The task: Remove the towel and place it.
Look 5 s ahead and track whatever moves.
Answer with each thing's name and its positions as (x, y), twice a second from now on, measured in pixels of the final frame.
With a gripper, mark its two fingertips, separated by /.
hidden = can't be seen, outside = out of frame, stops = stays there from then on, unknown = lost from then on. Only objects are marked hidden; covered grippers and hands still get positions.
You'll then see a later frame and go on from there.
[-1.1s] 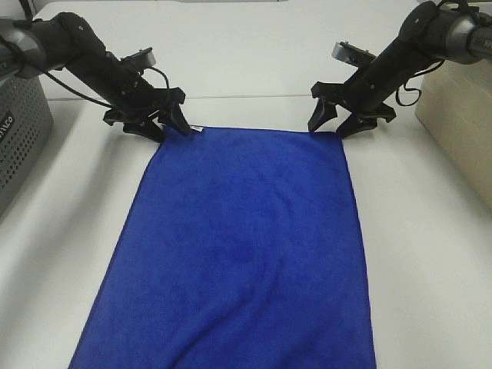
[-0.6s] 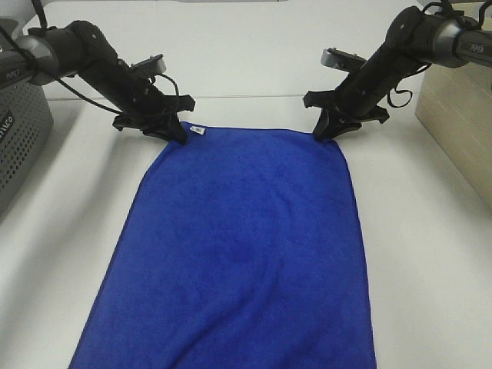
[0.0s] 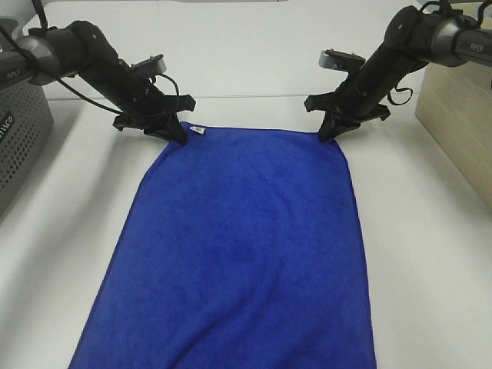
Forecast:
blue towel: (236, 263) (238, 255) (244, 244) (244, 240) (244, 242) (244, 243) (243, 246) (243, 243) (242, 242) (243, 246) (243, 246)
left gripper: (182, 143)/(186, 140) (179, 121)/(183, 117) (176, 97)/(180, 92) (174, 86)/(179, 80) (175, 89)/(182, 83) (177, 91)/(186, 85) (180, 90)/(189, 82) (178, 77)/(185, 69) (171, 67)/(182, 59) (142, 61)/(177, 51) (110, 55)/(153, 49)
right gripper: (320, 139)/(323, 141) (323, 121)/(326, 124) (311, 90)/(315, 94) (305, 85)/(309, 91) (304, 89)/(307, 94) (303, 87)/(309, 93) (304, 87)/(316, 94) (302, 88)/(310, 93) (301, 98)/(309, 102) (309, 101)/(334, 98) (329, 67)/(362, 65)

